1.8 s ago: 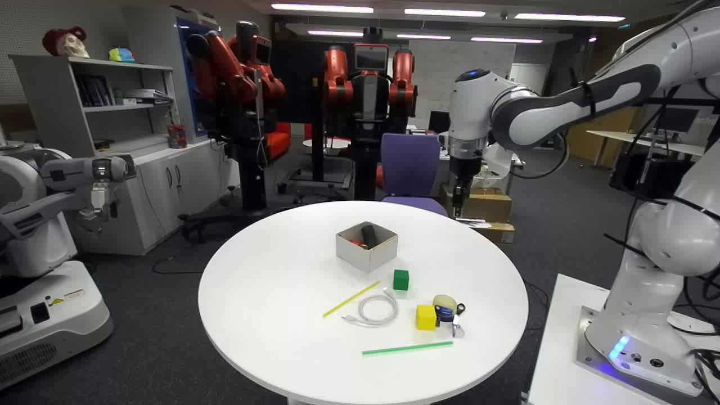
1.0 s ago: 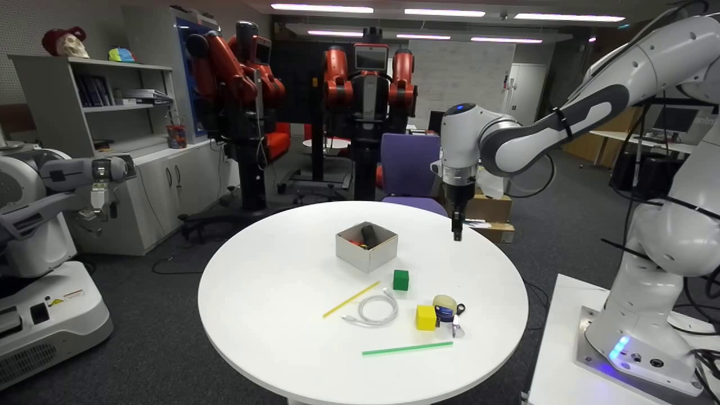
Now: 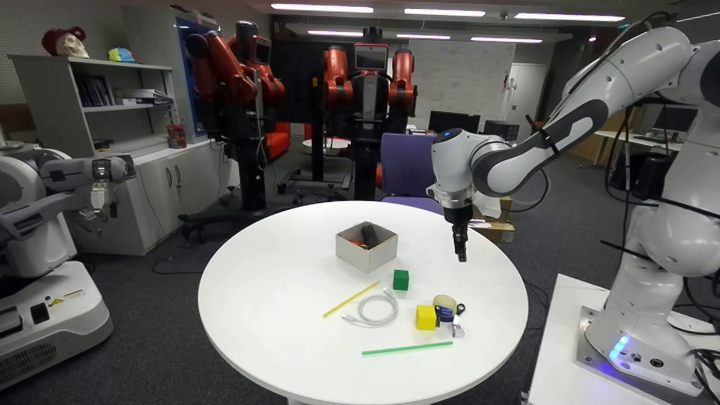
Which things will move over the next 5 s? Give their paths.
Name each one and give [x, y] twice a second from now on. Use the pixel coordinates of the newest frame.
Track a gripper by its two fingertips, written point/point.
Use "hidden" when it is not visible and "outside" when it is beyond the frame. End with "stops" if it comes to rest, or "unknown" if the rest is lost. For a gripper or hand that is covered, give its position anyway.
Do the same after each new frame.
roll of tape with blue label: [444, 308] [444, 308] [444, 308] [444, 308] [444, 308] [444, 308] [441, 297] [430, 276] [413, 250] [397, 230] [382, 230]
gripper: [463, 240]/[462, 259] [456, 248]/[455, 267] [451, 266]/[449, 283] [450, 281]/[449, 298] [443, 292]/[441, 310] [441, 298]/[438, 309] [440, 294]/[437, 303] [429, 266]/[421, 272] [415, 245]/[406, 248] [401, 224]/[391, 226] [389, 226]/[377, 227]

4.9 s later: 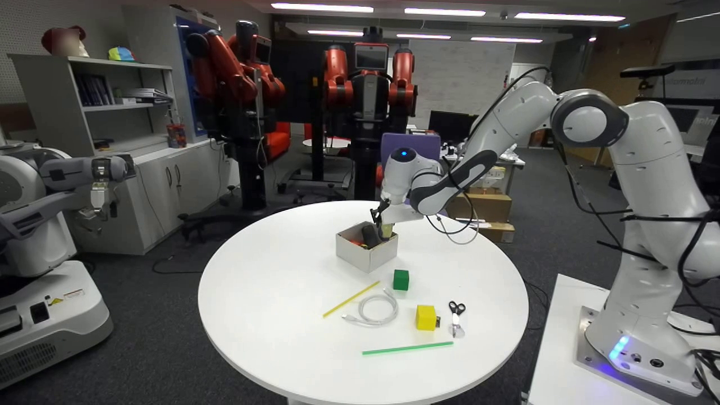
roll of tape with blue label: [385, 230] [360, 234] stops
green cube: [401, 280] [401, 280] [401, 280] [401, 280] [401, 280] [401, 280] [402, 280] [407, 280] [400, 259] [390, 239] [382, 239]
gripper: [390, 225]/[379, 227] [387, 225]/[366, 227] [398, 256]/[375, 261] [421, 273]/[399, 282] [425, 270]/[401, 275] [419, 273]/[395, 274] [420, 277]/[396, 276] [416, 282]/[401, 282] [408, 266]/[394, 266] [392, 237]/[379, 237] [380, 227]/[367, 226]

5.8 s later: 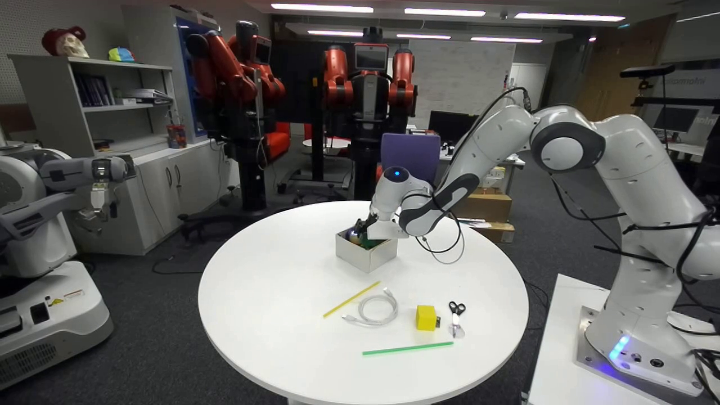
gripper: [382, 236]/[360, 237] [395, 256]/[372, 258] [413, 271]/[388, 275] [411, 286]/[385, 289] [400, 296]/[374, 299] [388, 295]/[362, 296] [381, 285]/[356, 285] [376, 286]/[352, 287] [376, 289]/[352, 291] [375, 290]/[351, 292] [368, 292]/[357, 293]

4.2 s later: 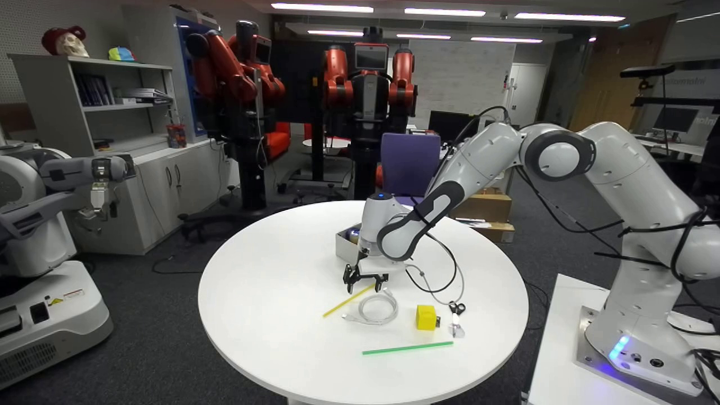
gripper: [375, 290]/[351, 292] [372, 291]/[353, 293] [365, 292]/[360, 293] [365, 292]/[360, 292] [373, 291]/[354, 293] [375, 288]/[351, 289] [375, 288]/[351, 289] [375, 289]/[350, 290] [372, 291]/[348, 293] [362, 291]/[352, 292] [356, 291]/[356, 291]

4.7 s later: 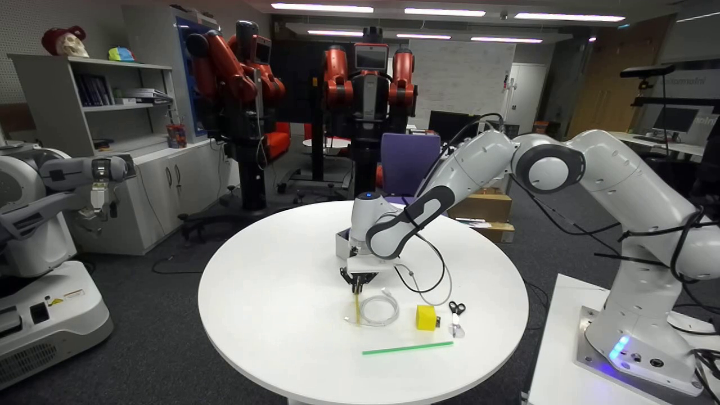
yellow straw: [357, 299] [355, 281] [354, 262] [360, 243] [372, 224] [374, 225] [376, 226] [376, 228] [377, 227] [380, 223] [388, 217]
gripper: [358, 292]/[355, 292] [355, 289]/[355, 289] [348, 261]/[348, 261] [360, 224]/[360, 223] [375, 207]/[375, 207] [378, 203]/[378, 203] [379, 210]/[378, 210] [380, 213]/[379, 213] [382, 207]/[382, 207] [385, 201]/[385, 201] [394, 194]/[394, 194]

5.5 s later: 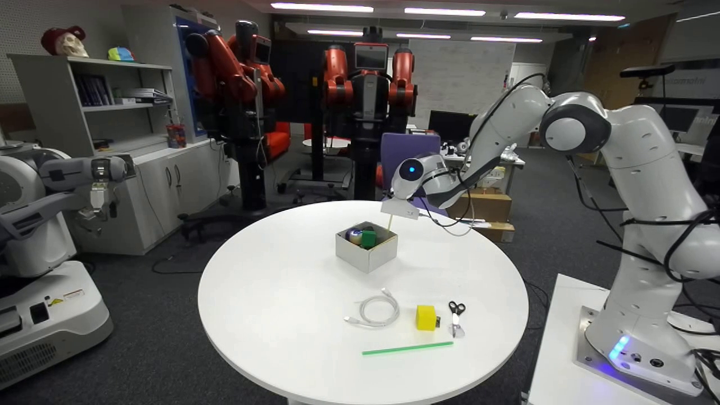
gripper: [395, 201]/[395, 201] [388, 211]/[387, 211] [385, 217]/[384, 217] [389, 220]/[378, 218] [395, 222]/[374, 219] [404, 233]/[381, 234] [421, 253]/[398, 258] [424, 272]/[401, 279] [420, 284]/[398, 292] [415, 296]/[393, 303] [411, 302]/[395, 307]

